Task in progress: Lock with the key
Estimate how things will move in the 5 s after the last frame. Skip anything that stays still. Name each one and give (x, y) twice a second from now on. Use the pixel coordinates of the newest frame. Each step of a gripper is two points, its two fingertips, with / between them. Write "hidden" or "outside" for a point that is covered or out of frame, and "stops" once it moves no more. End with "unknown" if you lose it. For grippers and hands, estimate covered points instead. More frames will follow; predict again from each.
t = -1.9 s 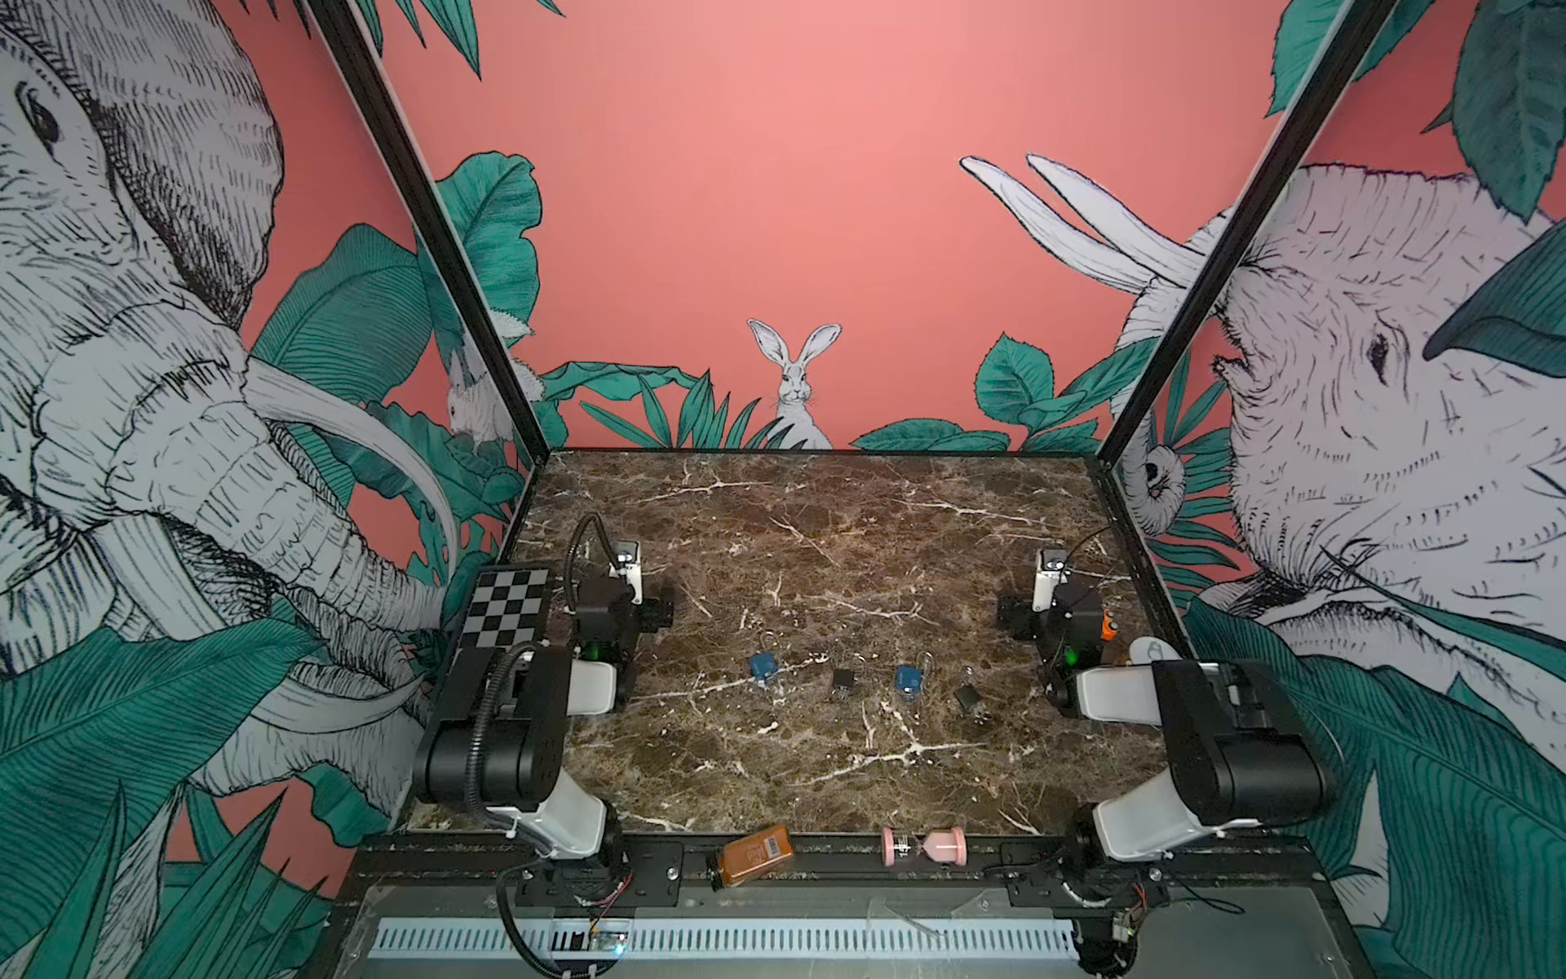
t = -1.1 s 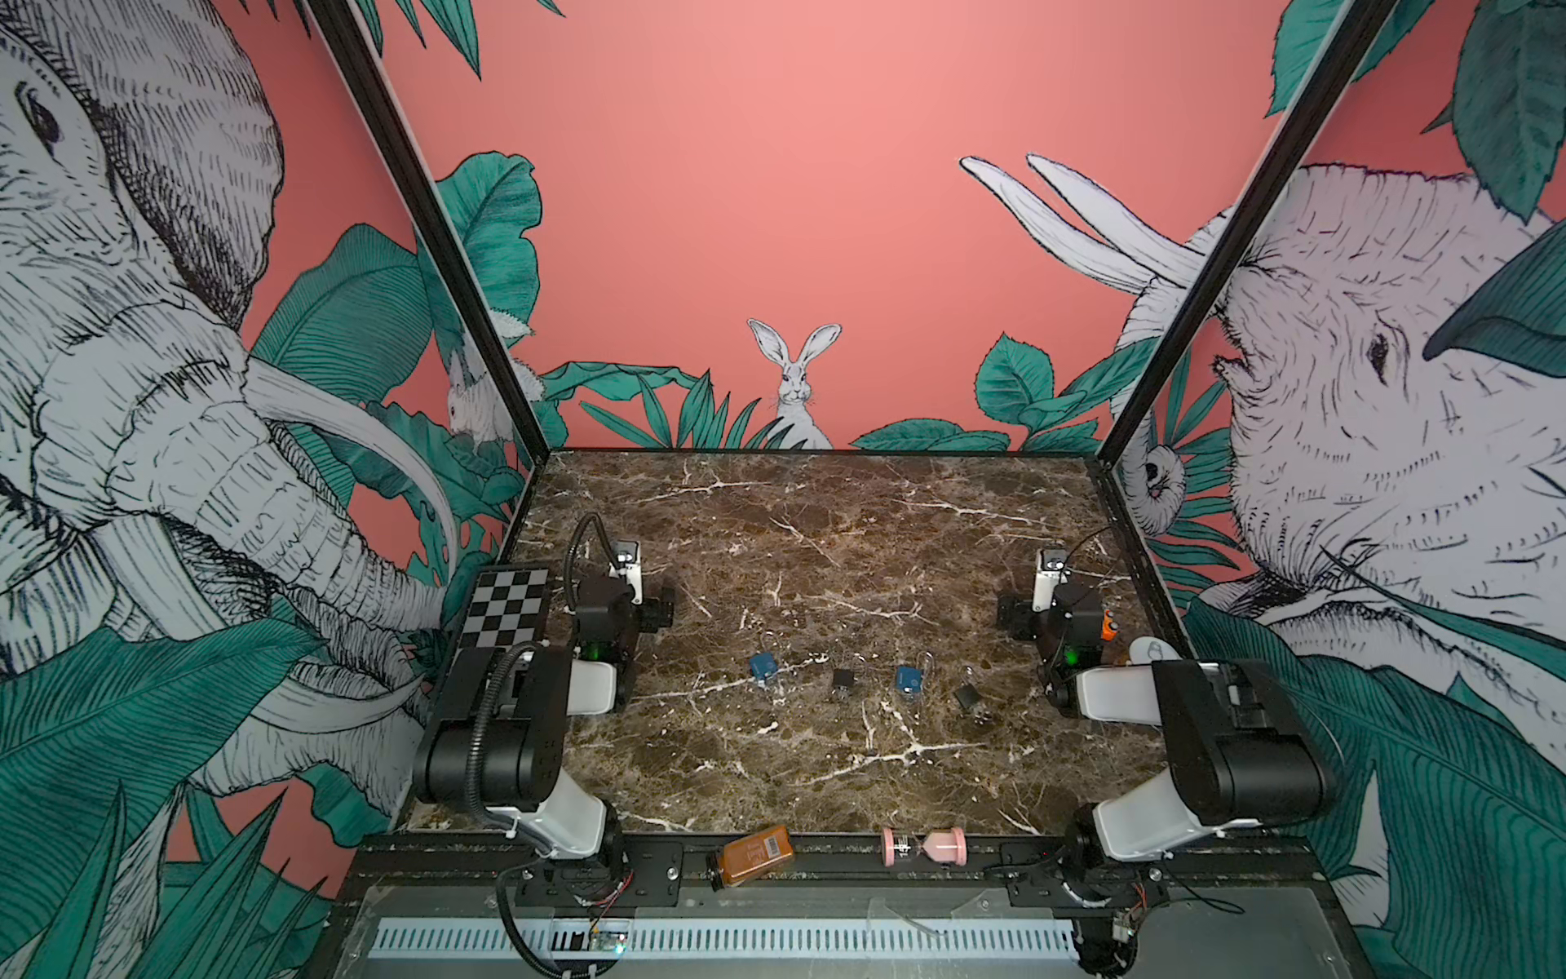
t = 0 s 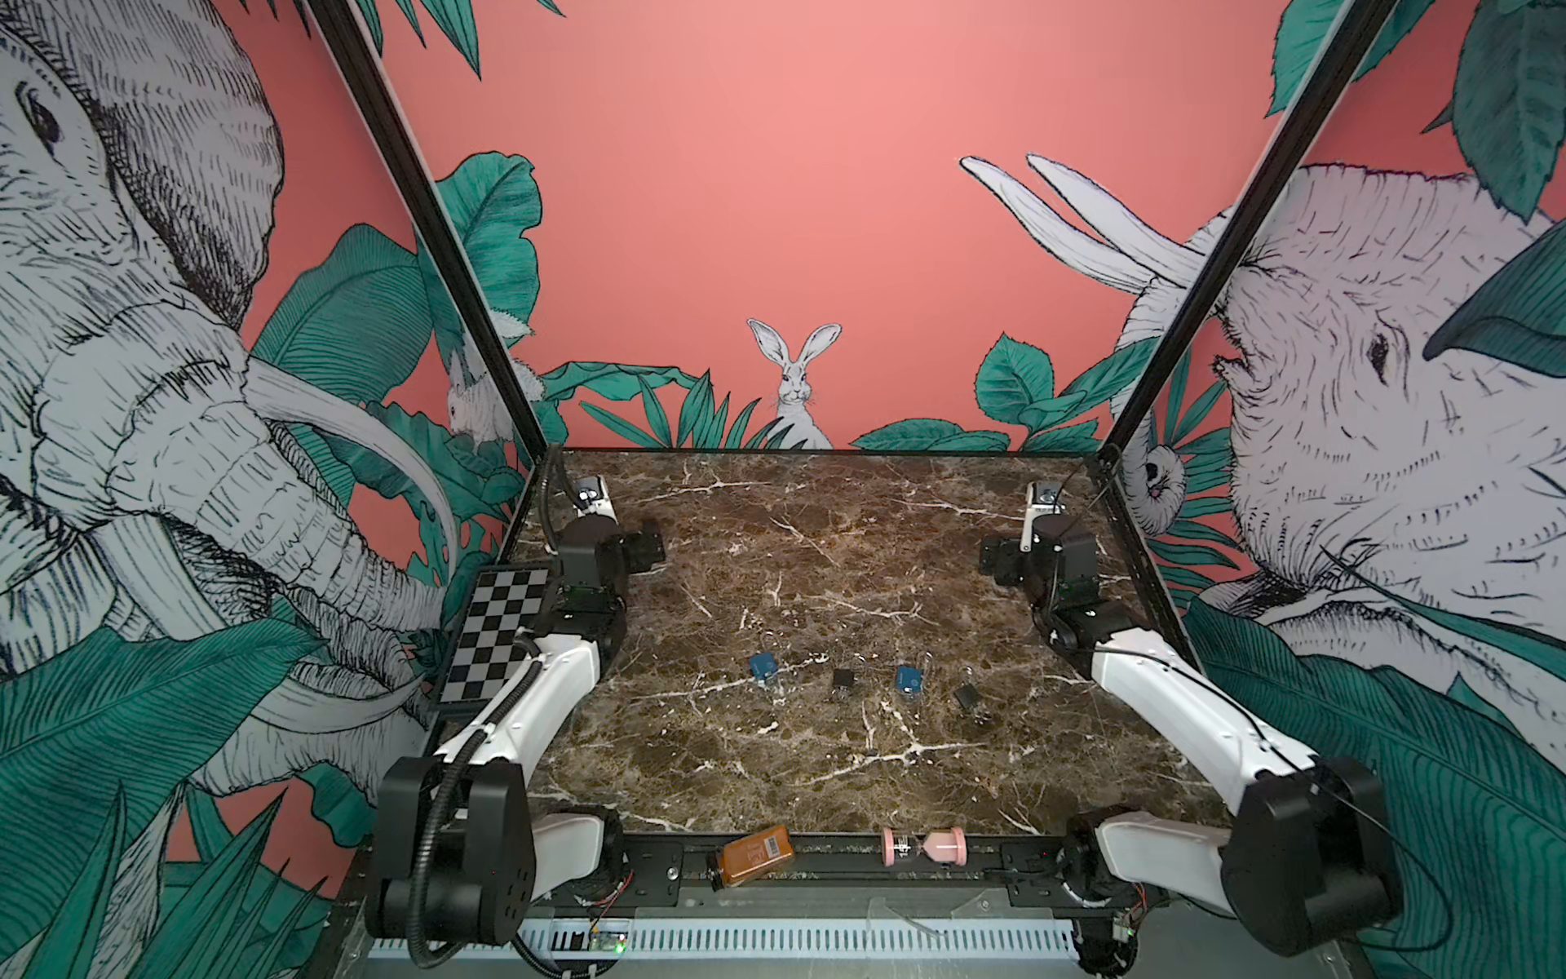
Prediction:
robot's left gripper: (585, 529)/(646, 517) (717, 585)/(767, 584) (760, 609)/(807, 612) (765, 607)/(811, 611) (766, 613)/(811, 617) (772, 611)/(815, 616) (788, 624)/(826, 627) (839, 615)/(870, 611) (867, 619)/(892, 615) (880, 619)/(895, 616) (883, 623)/(889, 622)
robot's right gripper: (989, 531)/(1050, 537) (959, 657)/(1008, 658) (956, 694)/(987, 696) (950, 689)/(978, 691) (950, 698)/(974, 700) (952, 695)/(968, 697) (937, 680)/(952, 679) (886, 660)/(899, 654) (871, 654)/(885, 647) stops

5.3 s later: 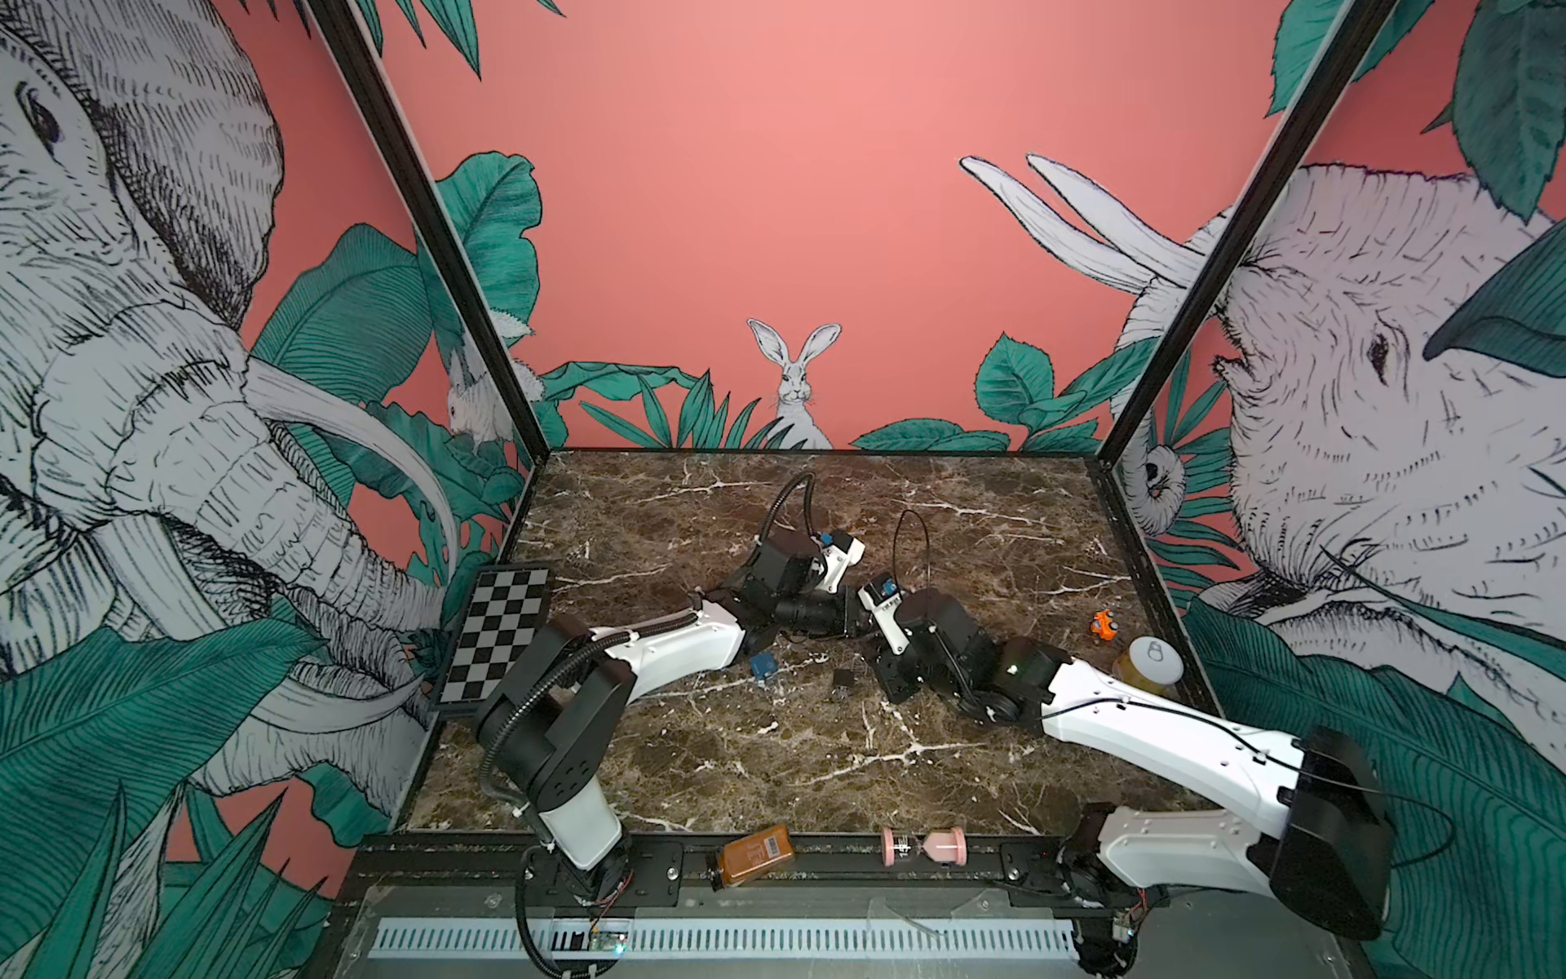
robot's left gripper: (888, 621)/(889, 621) (883, 594)/(885, 594) (874, 525)/(875, 524) (873, 527)/(873, 526) (872, 531)/(872, 530) (871, 529)/(871, 528) (872, 534)/(872, 533) (873, 536)/(873, 535) (873, 537)/(873, 536) (861, 543)/(865, 527) (786, 524)/(823, 524)
robot's right gripper: (864, 653)/(878, 645) (858, 636)/(896, 615) (909, 590)/(958, 571) (912, 597)/(948, 583) (917, 577)/(944, 572) (913, 579)/(930, 575) (885, 557)/(904, 542) (868, 569)/(879, 559) (868, 568)/(875, 562) (870, 566)/(873, 564) (879, 552)/(882, 552)

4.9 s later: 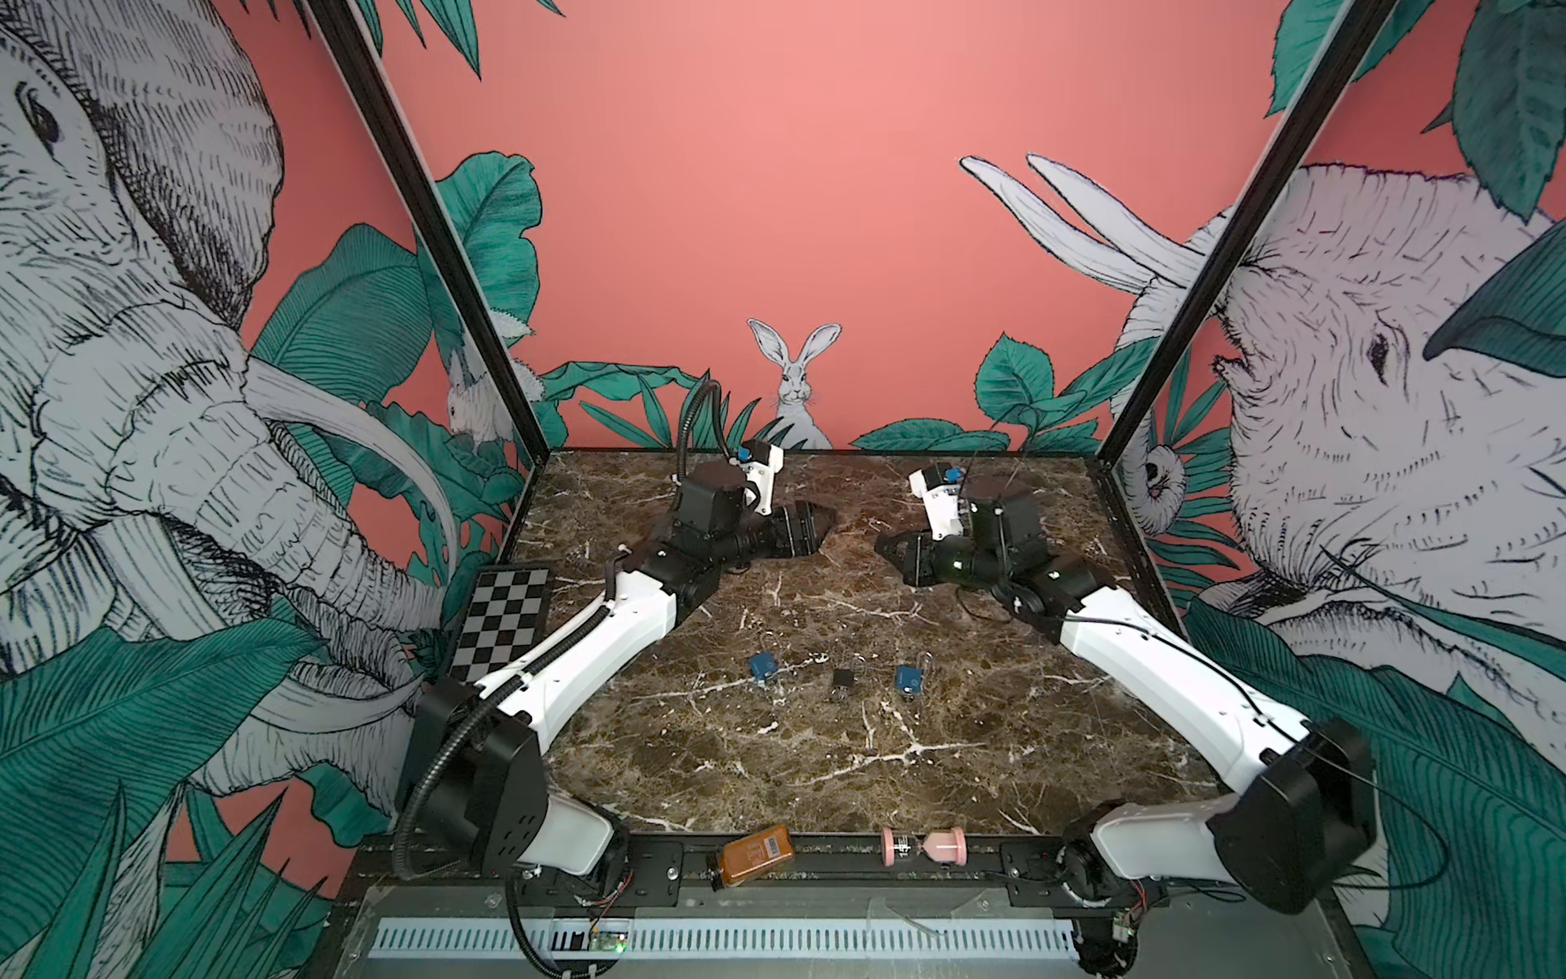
robot's left gripper: (795, 518)/(831, 515) (731, 557)/(768, 560) (789, 570)/(818, 585) (840, 572)/(856, 592) (861, 587)/(868, 597) (864, 588)/(867, 590) stops
robot's right gripper: (879, 548)/(882, 548) (899, 578)/(903, 578) (882, 591)/(883, 591) (878, 608)/(879, 609) (882, 605)/(882, 606) (884, 603)/(885, 604) (887, 601)/(888, 601) (892, 601)/(893, 600) (890, 600)/(890, 599) stops

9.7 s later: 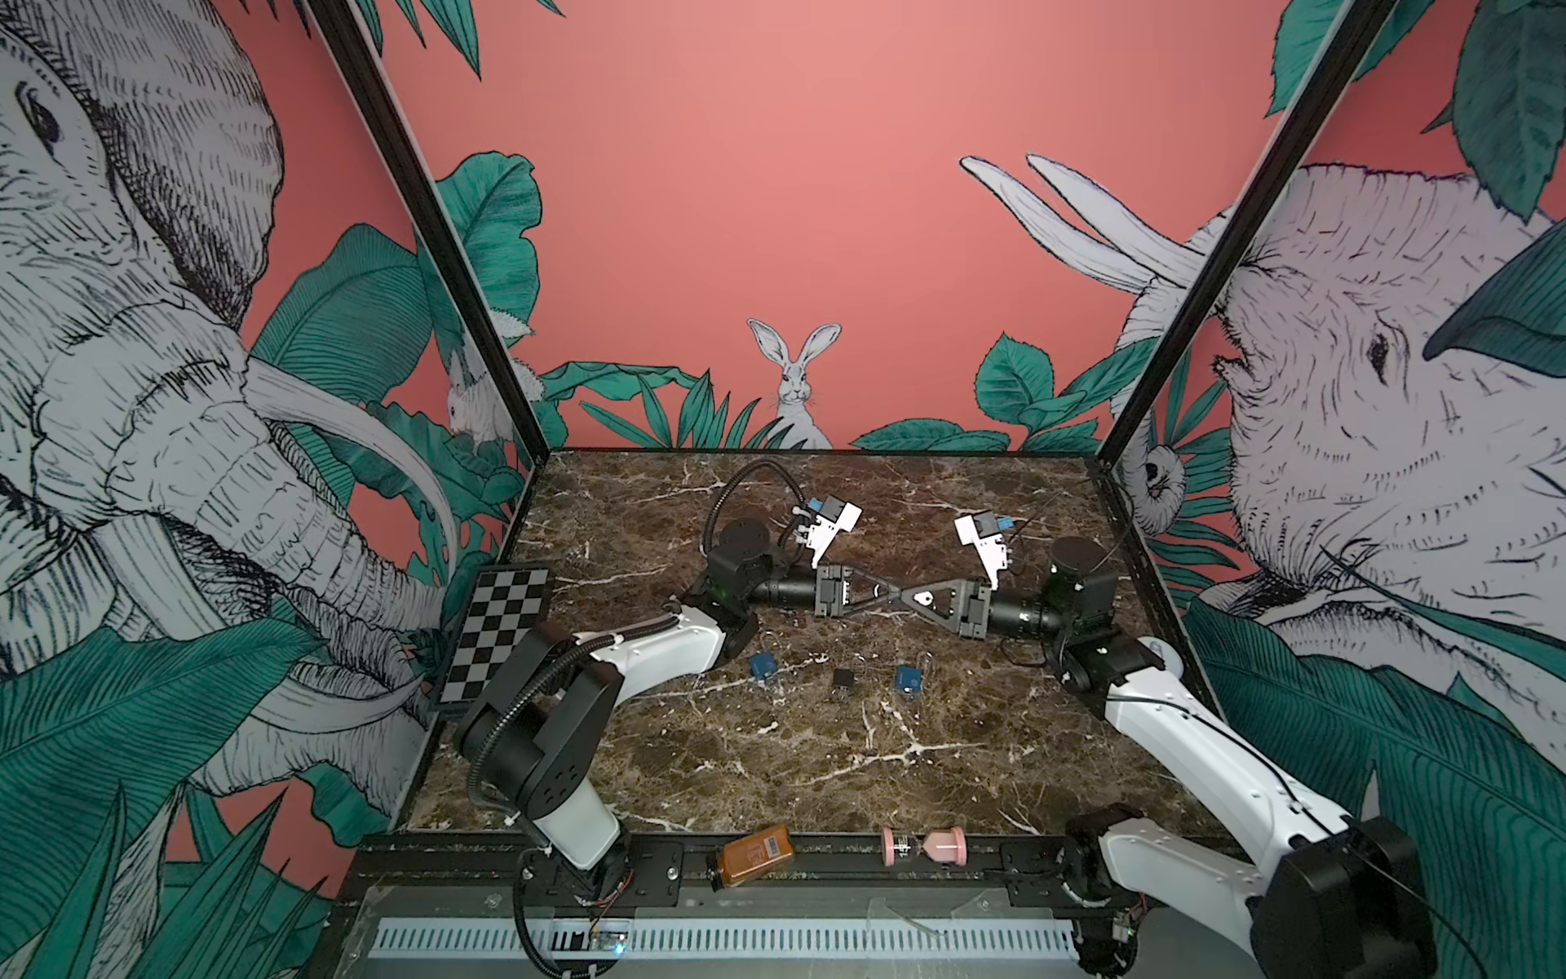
robot's left gripper: (898, 594)/(900, 595) (899, 593)/(900, 594) (890, 589)/(890, 590) (882, 578)/(883, 578) (882, 580)/(883, 580) (885, 588)/(886, 588) (886, 586)/(886, 586) (886, 585)/(887, 585) (887, 585)/(888, 585) (885, 585)/(886, 585) (868, 568)/(869, 568)
robot's right gripper: (903, 596)/(904, 596) (905, 593)/(906, 593) (913, 586)/(915, 585) (914, 591)/(917, 591) (913, 590)/(915, 590) (912, 586)/(913, 586) (914, 592)/(915, 592) (912, 591)/(913, 591) (912, 595)/(912, 595) (916, 599)/(916, 599) (937, 600)/(937, 600)

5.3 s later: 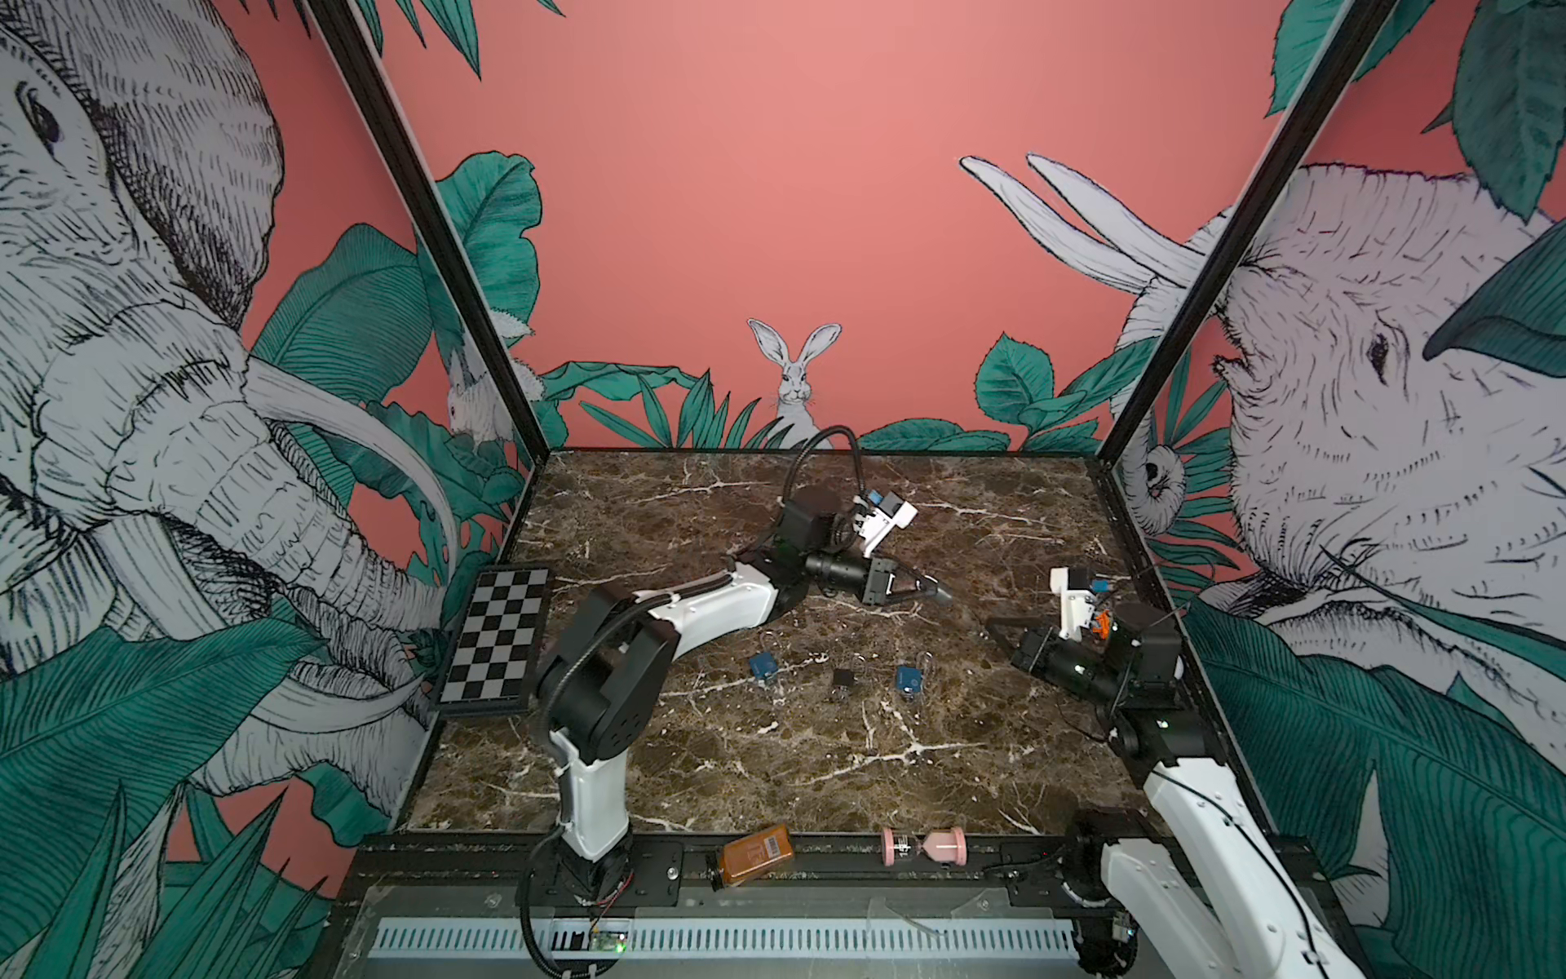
small black padlock: (940, 592) (961, 653) (973, 676) (974, 675) (974, 671) (974, 671) hidden hidden hidden hidden hidden
robot's left gripper: (932, 589)/(934, 590) (964, 654)/(966, 655) (971, 676)/(973, 677) (975, 669)/(977, 670) (972, 657)/(984, 664) (920, 584)/(947, 598) (845, 581)/(877, 593) (831, 612)/(862, 621) stops
robot's right gripper: (986, 624)/(986, 624) (1004, 666)/(1004, 666) (999, 662)/(999, 662) (996, 667)/(996, 667) (995, 666)/(1000, 669) (998, 619)/(1006, 624) (945, 642)/(968, 647) (894, 653)/(924, 657) (890, 662)/(920, 668) (895, 674)/(920, 680) (896, 677)/(916, 681)

